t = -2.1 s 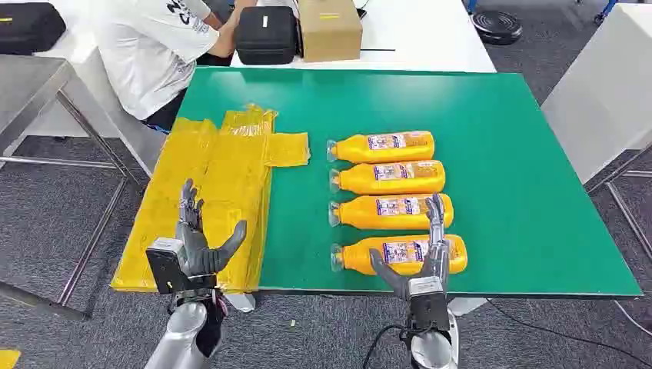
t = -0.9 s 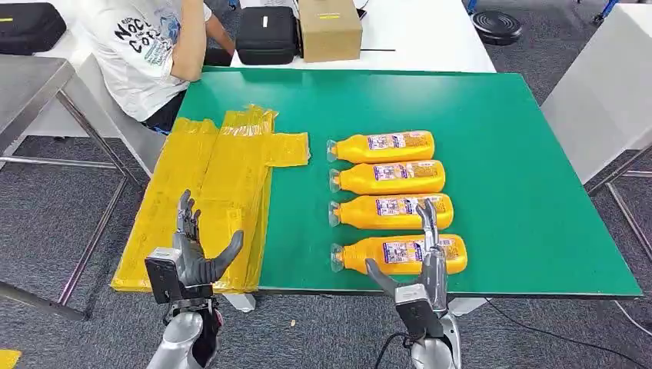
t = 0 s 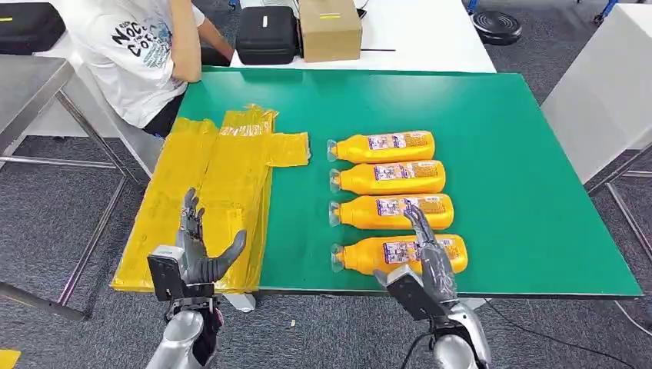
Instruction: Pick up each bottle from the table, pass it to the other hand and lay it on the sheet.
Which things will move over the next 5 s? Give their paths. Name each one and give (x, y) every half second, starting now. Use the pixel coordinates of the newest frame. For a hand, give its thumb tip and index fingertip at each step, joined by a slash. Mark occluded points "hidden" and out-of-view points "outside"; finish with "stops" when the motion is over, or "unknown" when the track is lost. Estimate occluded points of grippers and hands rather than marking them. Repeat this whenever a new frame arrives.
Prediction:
right robot hand: (377, 272)/(410, 206) (394, 275)/(416, 210) (404, 274)/(421, 209) (405, 274)/(421, 213) (405, 275)/(419, 216) (403, 275)/(417, 218) (405, 276)/(419, 219) (407, 277)/(420, 222) (410, 278)/(421, 225) (412, 277)/(417, 233) (412, 277)/(416, 231)

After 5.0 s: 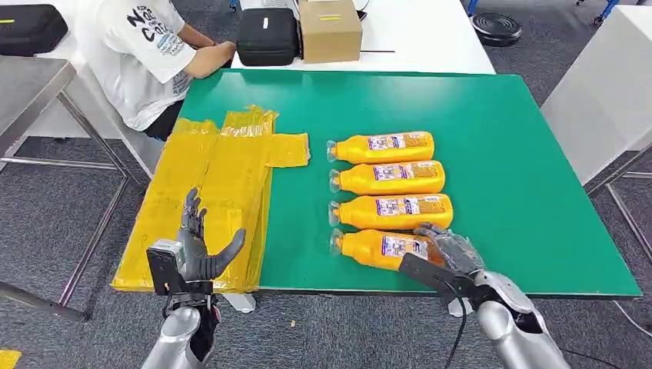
orange juice bottle: (399, 252) (398, 248) (397, 245) (379, 232) (349, 212) (319, 204) (293, 222) (282, 233) (285, 226) (282, 221) (272, 225)
left robot hand: (242, 229)/(195, 189) (239, 230)/(190, 191) (236, 231)/(186, 193) (233, 229)/(183, 193) (230, 225)/(181, 192) (234, 226)/(201, 189) (258, 238)/(231, 197) (269, 244)/(255, 183) (280, 244)/(270, 181) (292, 245)/(282, 184) (291, 244)/(282, 189)
right robot hand: (412, 277)/(416, 231) (411, 275)/(417, 231) (411, 273)/(418, 231) (397, 263)/(403, 219) (373, 249)/(378, 199) (341, 245)/(352, 196) (319, 264)/(327, 215) (306, 276)/(313, 226) (299, 271)/(312, 223) (291, 268)/(308, 218) (288, 272)/(302, 222)

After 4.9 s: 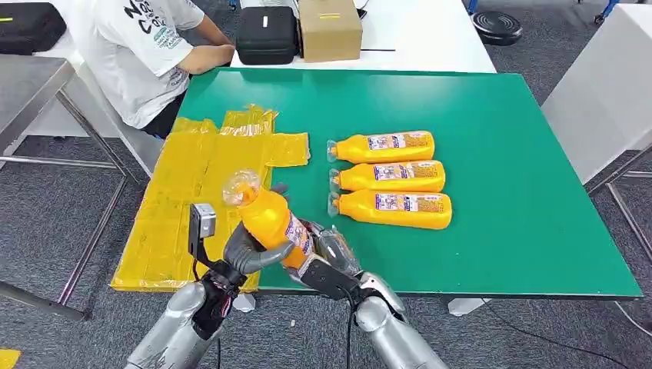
orange juice bottle: (274, 224) (266, 230) (260, 231) (242, 211) (224, 190) (208, 177) (195, 176) (179, 212) (179, 215) (181, 216) (184, 217)
left robot hand: (292, 245)/(282, 188) (287, 241)/(281, 196) (278, 240)/(268, 208) (264, 218)/(239, 189) (251, 197)/(211, 170) (231, 187)/(197, 157) (204, 194)/(207, 151) (194, 227)/(203, 193) (194, 231)/(207, 199) (198, 234)/(212, 196) (202, 238)/(218, 193)
right robot hand: (288, 271)/(304, 221) (285, 275)/(295, 227) (281, 276)/(288, 226) (286, 275)/(290, 226) (291, 274)/(291, 226) (301, 269)/(298, 221) (318, 260)/(314, 212) (361, 262)/(366, 203) (352, 274)/(377, 204) (352, 276)/(378, 207) (352, 279)/(379, 209)
human hand on the left: (229, 47)/(233, 54) (227, 53)/(231, 59) (227, 47)/(232, 55) (228, 37)/(234, 45) (230, 27)/(236, 35) (230, 25)/(237, 32) (229, 35)/(234, 42) (227, 42)/(231, 52) (226, 43)/(230, 51) (218, 44)/(221, 52) (209, 44)/(211, 53)

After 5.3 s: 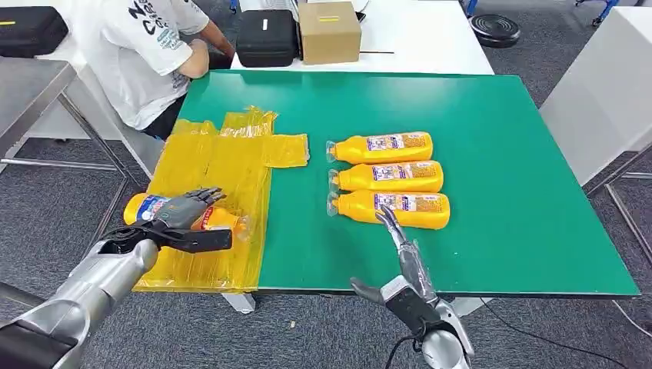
orange juice bottle: (185, 217) (179, 219) (174, 220) (172, 221) (171, 222) (170, 222) (170, 223) (171, 223) (175, 210) (193, 146) (208, 112)
left robot hand: (205, 240)/(221, 191) (204, 243)/(219, 197) (205, 246)/(220, 201) (208, 248)/(226, 202) (212, 250)/(233, 199) (219, 255)/(239, 193) (233, 254)/(242, 179) (246, 224)/(226, 169) (256, 201)/(212, 161) stops
right robot hand: (352, 280)/(379, 211) (354, 280)/(381, 211) (355, 279)/(382, 211) (356, 278)/(383, 211) (357, 279)/(385, 212) (359, 282)/(389, 215) (363, 283)/(392, 217) (381, 244)/(401, 184) (396, 215)/(408, 159) (400, 223)/(405, 167) (408, 232)/(412, 178)
human hand on the left: (204, 45)/(206, 53) (206, 40)/(202, 42) (210, 40)/(204, 41) (214, 46)/(215, 55) (219, 47)/(223, 60) (224, 42)/(228, 53) (224, 29)/(230, 41) (183, 123)/(175, 140) (151, 187)/(135, 208) (157, 133)/(156, 149) (180, 101)/(176, 118)

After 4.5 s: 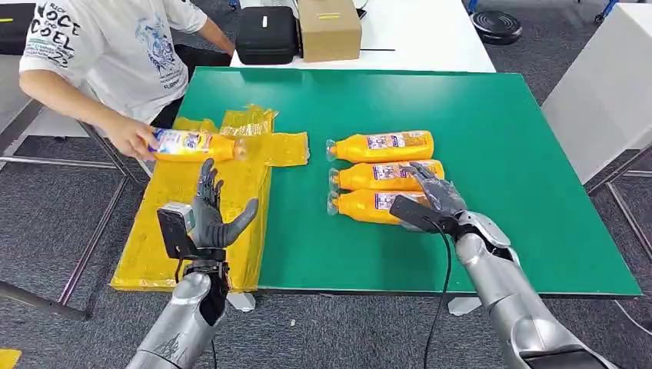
orange juice bottle: (193, 146) (208, 112) (217, 92) (217, 92) (217, 92) (219, 93) (223, 94) stops
orange juice bottle: (392, 208) (392, 209) (391, 212) (390, 212) (387, 210) (371, 208) (352, 206) (335, 205) (325, 203) (316, 202) (297, 200)
left robot hand: (255, 200)/(210, 159) (255, 201)/(210, 160) (256, 203)/(212, 162) (257, 204)/(213, 166) (256, 205)/(212, 166) (254, 205)/(213, 167) (253, 204)/(215, 168) (253, 205)/(218, 169) (259, 211)/(226, 172) (265, 217)/(234, 175) (275, 217)/(240, 178)
right robot hand: (400, 223)/(405, 167) (408, 232)/(412, 178) (414, 241)/(418, 189) (414, 239)/(416, 191) (411, 238)/(414, 196) (396, 238)/(400, 195) (379, 238)/(384, 194) (362, 239)/(369, 193) (351, 240)/(360, 194) (339, 241)/(351, 194) (319, 242)/(333, 196)
human hand on the left: (157, 133)/(156, 149) (180, 101)/(176, 118) (178, 53)/(174, 45) outside outside outside outside (198, 54)/(213, 60) (208, 56)/(221, 63) (218, 57)/(229, 66) (224, 57)/(234, 67)

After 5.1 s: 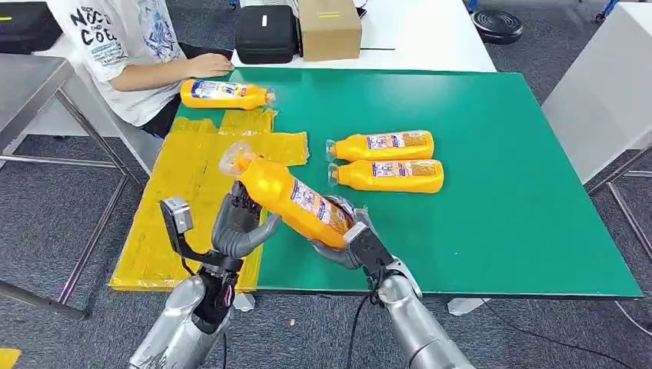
orange juice bottle: (291, 200) (282, 207) (288, 207) (284, 207) (282, 207) (277, 210) (276, 213) (276, 215) (274, 211) (239, 187) (209, 166)
left robot hand: (278, 215)/(241, 178) (287, 217)/(267, 158) (293, 215)/(273, 158) (302, 221)/(277, 170) (298, 219)/(279, 171) (285, 216)/(277, 169) (287, 222)/(275, 182) (287, 225)/(275, 184) (287, 219)/(274, 180) (258, 192)/(229, 161) (231, 167)/(192, 143)
right robot hand: (312, 243)/(327, 197) (295, 255)/(313, 209) (297, 256)/(315, 210) (295, 256)/(312, 209) (292, 255)/(310, 209) (288, 255)/(306, 210) (286, 258)/(304, 211) (286, 259)/(303, 211) (287, 259)/(300, 200) (304, 259)/(300, 205) (318, 258)/(301, 209)

